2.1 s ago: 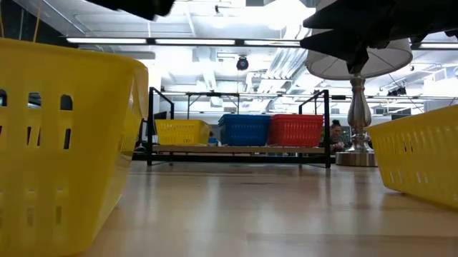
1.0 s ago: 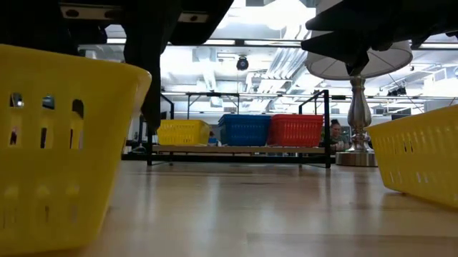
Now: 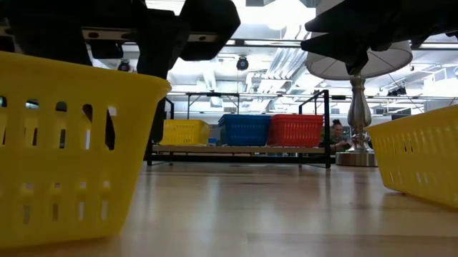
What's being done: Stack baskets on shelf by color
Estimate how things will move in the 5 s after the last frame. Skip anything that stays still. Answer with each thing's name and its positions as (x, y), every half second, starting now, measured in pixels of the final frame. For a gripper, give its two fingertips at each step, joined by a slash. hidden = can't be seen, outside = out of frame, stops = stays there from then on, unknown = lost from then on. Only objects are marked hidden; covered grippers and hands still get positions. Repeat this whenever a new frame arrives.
yellow plastic basket: (73, 146) (102, 125) (157, 95) (190, 83) (184, 96) (187, 102) (186, 123) (186, 123) (186, 123) (186, 123) (186, 128)
robot's left gripper: (165, 120)/(131, 127) (175, 117)/(168, 119) (214, 24)/(213, 24) (190, 52)/(190, 52) (187, 67)/(187, 67) (193, 75)/(192, 76) (199, 69)/(196, 72) (211, 67)/(211, 67) (230, 67)/(230, 67) (221, 85)/(221, 85) (215, 98)/(215, 98)
robot's right gripper: (306, 29)/(302, 45) (306, 29)/(302, 45) (306, 29)/(302, 46) (304, 35)/(302, 50) (299, 43)/(299, 56) (298, 48)/(299, 60) stops

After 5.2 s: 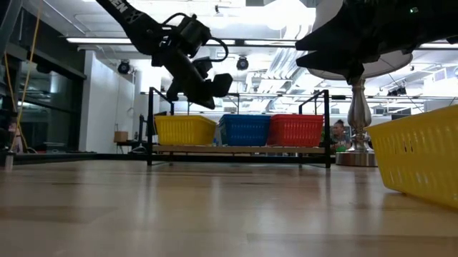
yellow plastic basket: (422, 156) (422, 156) (422, 156) (422, 156) (422, 156) (422, 156) (422, 156) (422, 156) (422, 156) (422, 156) (328, 126)
robot's left gripper: (215, 99)/(215, 99) (213, 84)/(213, 84) (186, 106)/(186, 106) (193, 117)/(193, 117) (209, 112)/(209, 112) (228, 75)/(228, 75) (188, 1)/(188, 1) outside outside (144, 8)/(144, 8) (128, 26)/(128, 26)
robot's right gripper: (296, 48)/(297, 62) (296, 48)/(297, 62) (296, 48)/(297, 62) (296, 48)/(297, 62) (296, 48)/(297, 62) (297, 47)/(297, 61) (307, 31)/(302, 49) (376, 62)/(366, 74) (416, 136)/(400, 137) (435, 162)/(419, 160) (290, 108)/(290, 108)

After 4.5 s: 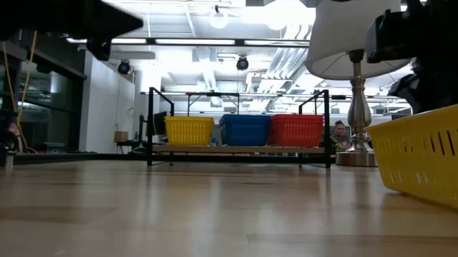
yellow plastic basket: (422, 156) (328, 126) (194, 33) (185, 68) (190, 86) (191, 92) (192, 95) (191, 105) (189, 123) (189, 127) (189, 127)
robot's left gripper: (144, 8)/(144, 8) (128, 26)/(128, 26) (126, 39)/(126, 39) stops
robot's right gripper: (435, 162)/(419, 160) (290, 108)/(290, 108) (205, 12)/(205, 12) (191, 55)/(191, 55) (195, 68)/(195, 68) (194, 77)/(194, 77) (197, 80)/(197, 80) (196, 80)/(197, 79) (196, 79)/(197, 76) (233, 83)/(233, 82) (275, 85)/(275, 85)

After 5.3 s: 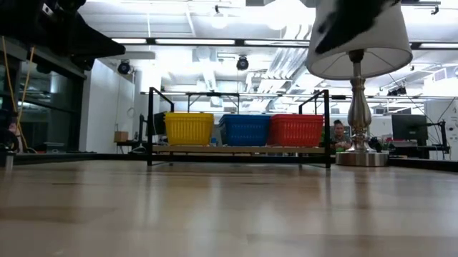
robot's left gripper: (126, 39)/(126, 39) (124, 37)/(124, 37) (126, 33)/(126, 33) (127, 29)/(127, 29) (128, 27)/(128, 27) (127, 30)/(127, 30) (130, 50)/(130, 50) (116, 48)/(116, 48) (118, 55)/(118, 55) stops
robot's right gripper: (312, 58)/(312, 58) (354, 16)/(354, 16) (367, 30)/(367, 30) (362, 45)/(362, 45) (367, 44)/(367, 44) (365, 59)/(365, 59) stops

